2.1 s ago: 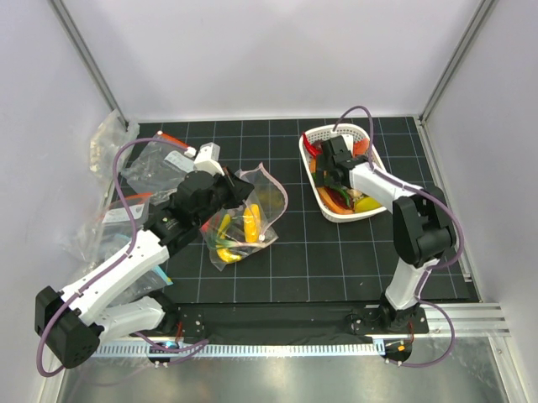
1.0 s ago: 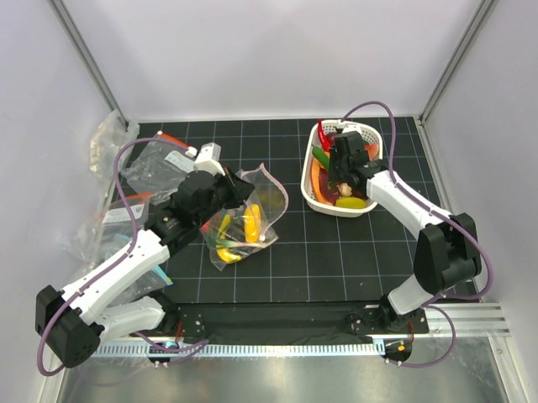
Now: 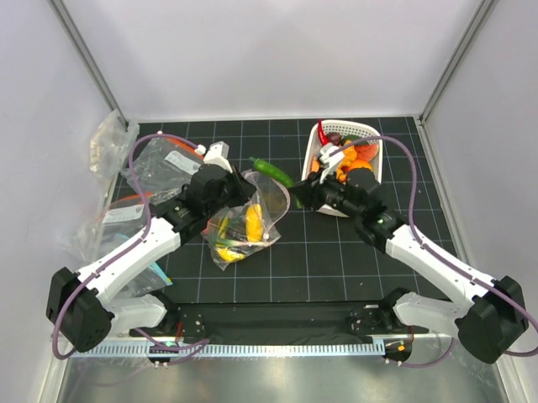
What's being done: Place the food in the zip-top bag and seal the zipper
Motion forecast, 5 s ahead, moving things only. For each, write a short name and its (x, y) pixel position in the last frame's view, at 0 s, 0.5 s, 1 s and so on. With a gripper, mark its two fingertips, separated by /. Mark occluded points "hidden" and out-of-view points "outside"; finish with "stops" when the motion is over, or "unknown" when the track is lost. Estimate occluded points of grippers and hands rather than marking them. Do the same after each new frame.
clear zip-top bag with pink zipper: (247, 218) (235, 212) (237, 215) (238, 216) (239, 217) (240, 218) (246, 217) (257, 216) (263, 214) stops
long green chili pepper: (277, 175) (268, 186) (262, 190) (258, 195) (254, 200) (251, 205) (249, 210) (247, 221) hidden hidden hidden
robot's left gripper: (253, 187)/(254, 187) (237, 180)/(237, 180) (244, 184)/(245, 184) (267, 191)/(267, 191) (268, 190)/(269, 190) (252, 186)/(252, 186) (253, 185)/(253, 185) (274, 194)/(280, 194) (267, 198)/(293, 208) (263, 225)/(288, 244) (265, 222)/(290, 239)
robot's right gripper: (291, 188)/(295, 185) (283, 196)/(286, 192) (280, 200)/(283, 197) (279, 202)/(282, 198) (269, 209)/(285, 192) (280, 194)/(298, 182) (283, 194)/(284, 193) (284, 187)/(284, 187) (294, 184)/(294, 184) stops

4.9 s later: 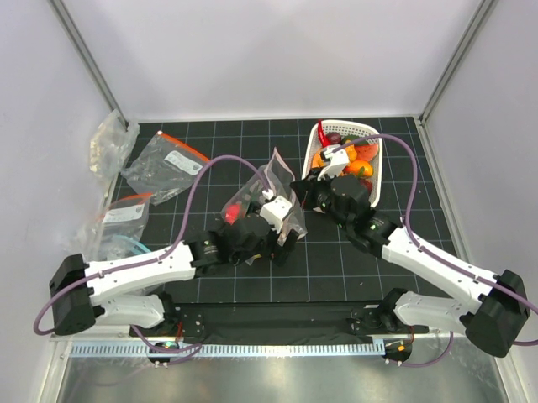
clear zip-top bag with pink zipper: (266, 210) (263, 213) (261, 216) (268, 225) (275, 233) (276, 233) (276, 233) (277, 231) (282, 228) (283, 229) (284, 233)
long green chili pepper: hidden hidden hidden hidden (251, 252) hidden hidden (253, 246) (257, 243) (256, 242) hidden
robot's left gripper: (268, 225)/(293, 245) (282, 224)/(287, 227) (282, 219)/(283, 220) (268, 220)/(278, 226) (258, 217)/(281, 230) (261, 220)/(285, 239) (282, 234)/(297, 258) (305, 257)/(311, 287) (313, 249)/(318, 268) (318, 251)/(318, 251) (282, 234)/(282, 234)
robot's right gripper: (292, 183)/(293, 183) (290, 183)/(290, 183) (282, 187)/(298, 182) (280, 191)/(298, 183) (302, 185)/(317, 183) (317, 214)/(340, 215) (315, 217)/(315, 217) (318, 214)/(318, 214) (319, 210)/(319, 210) (318, 209)/(321, 209) (319, 208)/(336, 205)

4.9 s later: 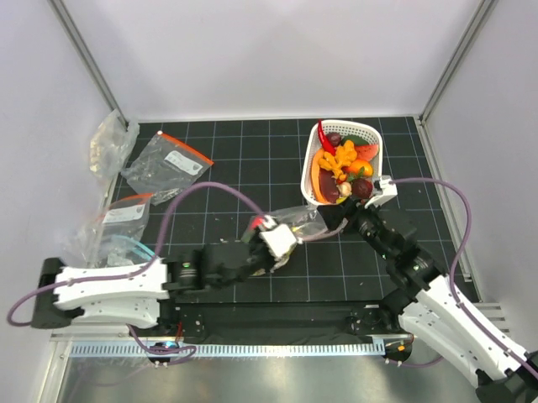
clear zip-top bag with pink zipper: (288, 233) (279, 239) (286, 249) (285, 249) (288, 249) (288, 249) (288, 247) (284, 244) (273, 247) (254, 245) (246, 240)
robot's left gripper: (293, 238)/(293, 238) (279, 234)/(279, 234) (292, 258)/(292, 258) (292, 260)/(292, 260) (291, 258)/(291, 258) (291, 258)/(291, 258) (289, 247)/(296, 262) (293, 260)/(293, 260) (260, 243)/(260, 243) (213, 221)/(213, 221) (213, 216)/(213, 216)
robot's right gripper: (319, 207)/(336, 205) (320, 222)/(332, 208) (313, 244)/(320, 221) (302, 253)/(305, 236) (291, 268)/(292, 255) (293, 257)/(293, 256) (296, 256)/(296, 255) (293, 256)/(293, 254) (293, 251)/(294, 250) (302, 241)/(302, 240) (303, 239)/(303, 238)

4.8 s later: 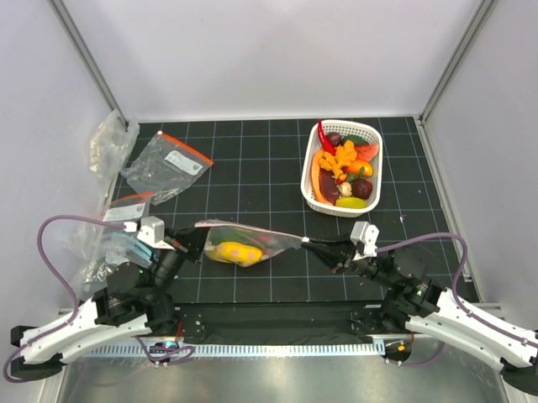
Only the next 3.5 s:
clear zip-top bag with pink zipper: (245, 243) (250, 235) (277, 213) (294, 199) (297, 193) (300, 191) stops
long green chili pepper: (233, 235) (238, 230) (263, 224) (277, 219) (279, 215) stops
robot's left gripper: (210, 218)/(210, 218) (215, 209)/(215, 209) (248, 178)/(248, 178) (275, 165)/(275, 165) (254, 140)/(277, 138) (234, 162)/(260, 157) (209, 201)/(232, 198) (200, 200)/(222, 201)
robot's right gripper: (303, 240)/(303, 239) (303, 235)/(304, 234) (324, 201)/(325, 201) (348, 184)/(350, 184) (352, 168)/(353, 168) (358, 156)/(387, 168) (373, 175)/(397, 192) (371, 182)/(395, 197)

